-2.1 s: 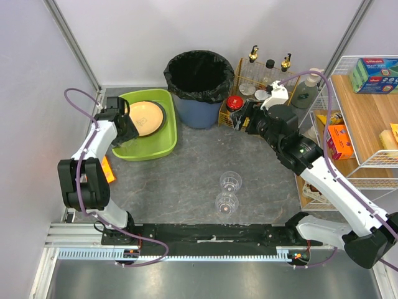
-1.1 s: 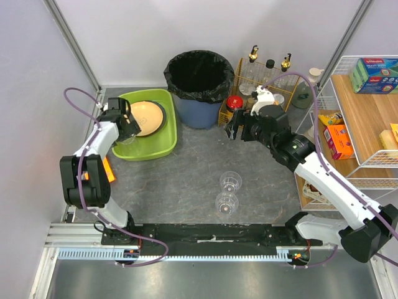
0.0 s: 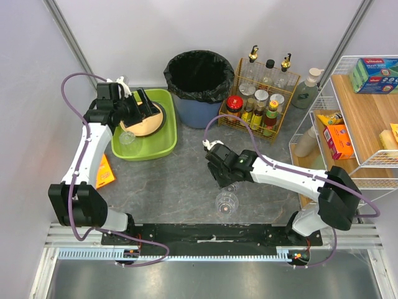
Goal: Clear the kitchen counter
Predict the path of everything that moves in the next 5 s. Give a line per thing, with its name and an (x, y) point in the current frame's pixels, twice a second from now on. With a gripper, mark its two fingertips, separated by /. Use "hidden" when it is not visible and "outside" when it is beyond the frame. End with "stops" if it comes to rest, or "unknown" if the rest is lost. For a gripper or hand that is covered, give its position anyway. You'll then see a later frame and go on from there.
clear drinking glass: (231, 183) hidden (208, 158) (190, 119) (187, 100) (185, 105) (184, 110) (185, 113) (182, 111) (166, 116) (152, 128)
robot's left gripper: (142, 119)/(158, 111) (143, 117)/(159, 109) (160, 115)/(170, 106) (174, 114)/(178, 104) (180, 110)/(181, 101) (181, 108)/(181, 100) (181, 111)/(182, 102) (181, 111)/(182, 103) (179, 113)/(183, 105) (156, 113)/(168, 107) (143, 130)/(159, 125)
robot's right gripper: (218, 184)/(223, 181) (223, 181)/(223, 181) (201, 159)/(201, 159) (190, 116)/(190, 116) (193, 98)/(193, 98) (190, 107)/(190, 107) (190, 110)/(190, 110) (190, 110)/(191, 109) (195, 113)/(208, 108) (208, 110)/(225, 106) (213, 117)/(231, 114)

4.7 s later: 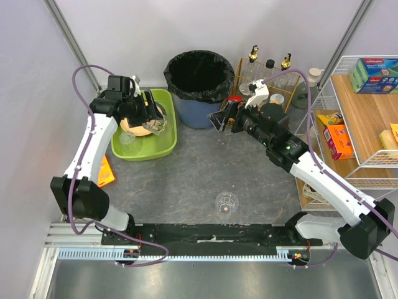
clear drinking glass: (155, 123) (150, 133) (147, 138) (146, 141) stops
clear drinking glass: (226, 203) (226, 203) (226, 203) (226, 203) (226, 203) (226, 203) (226, 203) hidden hidden hidden (208, 154)
robot's left gripper: (147, 123)/(162, 118) (142, 134)/(157, 130) (139, 138)/(155, 135) (137, 141)/(154, 139) (137, 140)/(155, 137) (153, 119)/(172, 116) (159, 119)/(177, 116) (159, 119)/(177, 116) (159, 119)/(177, 116) (160, 118)/(177, 115) (171, 107)/(185, 103)
robot's right gripper: (210, 115)/(228, 112) (214, 120)/(232, 117) (214, 123)/(232, 120) (214, 125)/(232, 122) (215, 144)/(232, 139) (208, 187)/(220, 175) (219, 210)/(223, 203) (216, 210)/(224, 200) (218, 207)/(225, 198) (224, 200)/(224, 199) (205, 152)/(205, 152)

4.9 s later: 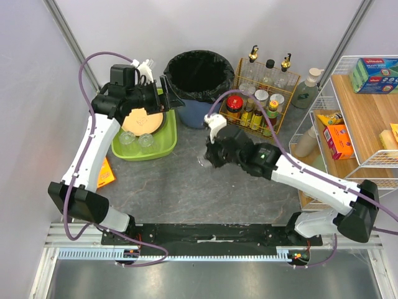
clear drinking glass: (209, 158) (195, 126) (186, 101) (188, 99) (188, 97) (186, 97) (174, 101) (155, 111) (157, 121) (160, 131) (160, 134)
robot's left gripper: (170, 109)/(184, 105) (179, 92)/(187, 88) (180, 85)/(187, 84) (180, 91)/(187, 89) (184, 100)/(188, 100) (184, 98)/(187, 98) (164, 100)/(176, 98) (145, 114)/(162, 112) (150, 122)/(166, 120) (154, 132)/(169, 130) (156, 136)/(170, 135)
robot's right gripper: (206, 156)/(206, 156) (197, 103)/(197, 103) (193, 98)/(193, 98) (198, 98)/(198, 98) (197, 95)/(197, 95) (197, 95)/(197, 95) (206, 95)/(215, 92) (220, 96)/(236, 95) (227, 97)/(244, 96) (228, 100)/(246, 99) (229, 101)/(247, 100)

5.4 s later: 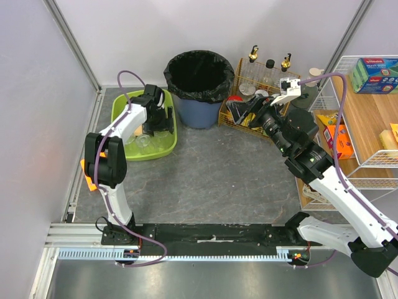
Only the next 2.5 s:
robot's left gripper: (155, 135)/(172, 133) (152, 125)/(171, 122) (134, 112)/(157, 109) (121, 129)/(144, 129) (115, 139)/(139, 141) (111, 136)/(135, 138)
robot's right gripper: (229, 101)/(247, 100) (229, 102)/(248, 101) (249, 96)/(275, 95) (328, 92)/(362, 93) (343, 107)/(375, 106) (334, 104)/(366, 102)

